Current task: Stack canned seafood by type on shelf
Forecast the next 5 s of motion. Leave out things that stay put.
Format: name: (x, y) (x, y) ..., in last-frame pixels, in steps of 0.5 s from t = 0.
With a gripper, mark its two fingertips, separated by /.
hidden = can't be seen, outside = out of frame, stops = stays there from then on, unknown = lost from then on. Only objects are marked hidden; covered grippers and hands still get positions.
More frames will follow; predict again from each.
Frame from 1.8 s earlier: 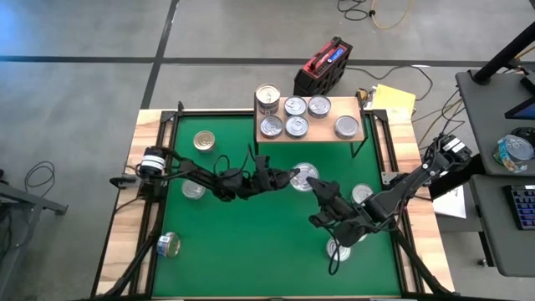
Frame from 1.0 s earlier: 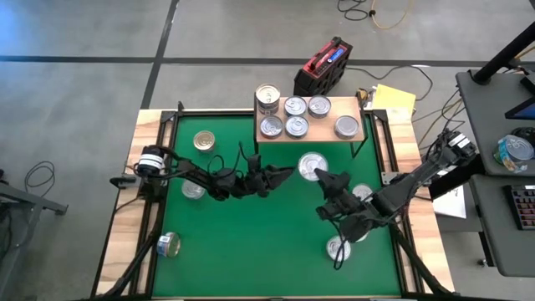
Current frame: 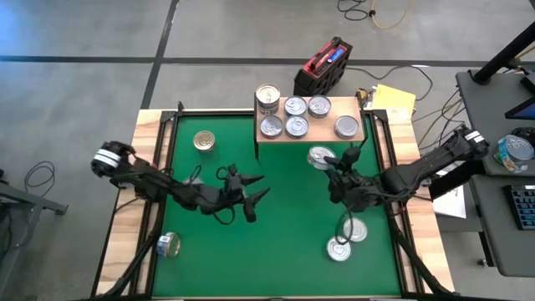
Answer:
silver pull-tab can: (322, 158) (319, 150) (321, 145) (320, 143) (320, 142) (320, 141) (320, 139) stops
robot's left gripper: (265, 177)/(270, 188) (258, 178)/(264, 189) (251, 174)/(258, 184) (233, 173)/(243, 181) stops
robot's right gripper: (322, 166)/(324, 159) (319, 158)/(320, 152) (320, 152)/(321, 146) (320, 150)/(322, 144) (321, 148)/(322, 142) (320, 149)/(321, 142) (321, 147)/(322, 140) (320, 147)/(321, 141) (321, 146)/(322, 139) stops

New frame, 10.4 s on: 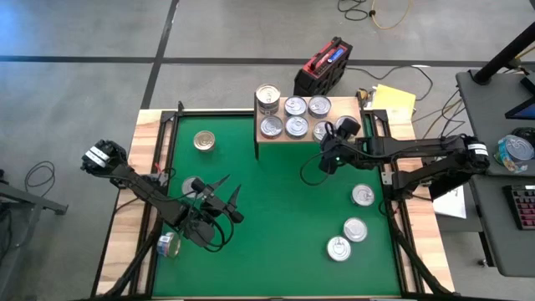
robot's left gripper: (230, 175)/(240, 184) (230, 175)/(240, 184) (230, 175)/(240, 184) (232, 176)/(241, 185) (234, 177)/(243, 186) (234, 177)/(243, 186) (234, 177)/(243, 186) (234, 177)/(243, 186) (240, 182)/(248, 192) (244, 186)/(251, 196) (245, 187)/(252, 198)
robot's right gripper: (322, 147)/(330, 132) (323, 141)/(327, 132) (320, 137)/(322, 132) (319, 127)/(319, 127) (328, 129)/(328, 129) (327, 130)/(327, 130) (328, 128)/(328, 128) (329, 125)/(329, 125) (322, 144)/(322, 144) (319, 169)/(319, 169) (315, 190)/(315, 190)

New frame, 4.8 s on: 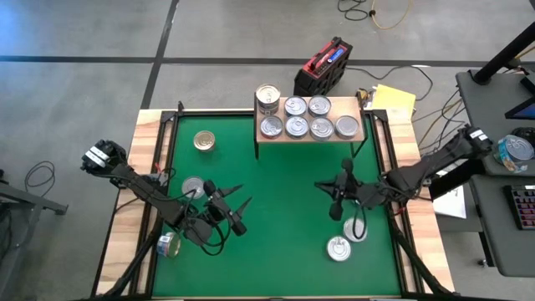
silver can with red label: (339, 248) (339, 248) (339, 248) (339, 248) (339, 248) (331, 245) (321, 240) (312, 236) (309, 235) (306, 233) (305, 232)
robot's left gripper: (244, 186)/(251, 196) (248, 192)/(255, 203) (262, 209)/(265, 222) (268, 213)/(271, 225) (268, 211)/(271, 224) (267, 208)/(271, 221) (264, 207)/(267, 219) (263, 207)/(267, 219) (264, 210)/(268, 223) (278, 215)/(280, 228) (288, 216)/(290, 228)
robot's right gripper: (315, 184)/(315, 184) (315, 195)/(315, 195) (318, 218)/(318, 218) (336, 240)/(336, 239) (341, 247)/(341, 247) (342, 248)/(342, 248) (331, 244)/(331, 244) (312, 234)/(312, 234) (305, 226)/(305, 226) (326, 221)/(326, 221) (332, 222)/(332, 221)

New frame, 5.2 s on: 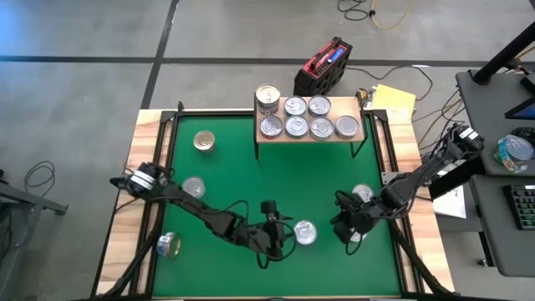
robot's left gripper: (293, 220)/(294, 232) (297, 225)/(297, 237) (295, 236)/(294, 246) (299, 237)/(299, 245) (297, 237)/(297, 240) (296, 238)/(296, 239) stops
robot's right gripper: (331, 223)/(331, 223) (326, 229)/(327, 227) (319, 235)/(323, 227) (315, 240)/(320, 229) (314, 235)/(319, 224) (313, 234)/(319, 223) (311, 229)/(317, 217) (308, 231)/(314, 218) (307, 232)/(310, 217) (305, 232)/(308, 218) (298, 237)/(301, 224)

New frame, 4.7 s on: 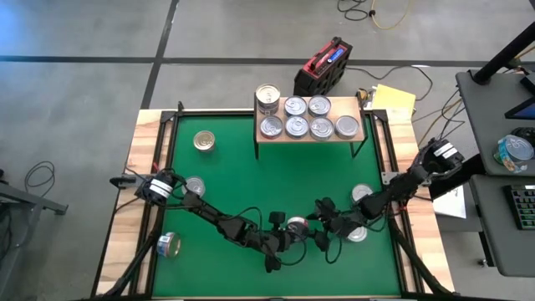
silver can with red label: (297, 228) (296, 229) (292, 220) (288, 210) (283, 201) (281, 198) (279, 194) (278, 193) (278, 193) (275, 188) (271, 179)
robot's left gripper: (293, 241)/(293, 242) (294, 243)/(293, 244) (285, 230)/(285, 237) (269, 213)/(271, 223) (260, 196)/(263, 207) (264, 187)/(268, 202) (266, 186)/(269, 200) (270, 185)/(272, 199) (271, 189)/(273, 201) (271, 190)/(272, 198) (265, 180)/(266, 187)
robot's right gripper: (302, 234)/(306, 220) (298, 234)/(300, 226) (301, 227)/(302, 221) (294, 214)/(294, 207) (286, 204)/(287, 197) (282, 197)/(282, 190) (281, 197)/(281, 190) (280, 197)/(280, 190) (280, 197)/(280, 190) (280, 198)/(280, 188) (284, 194)/(284, 180)

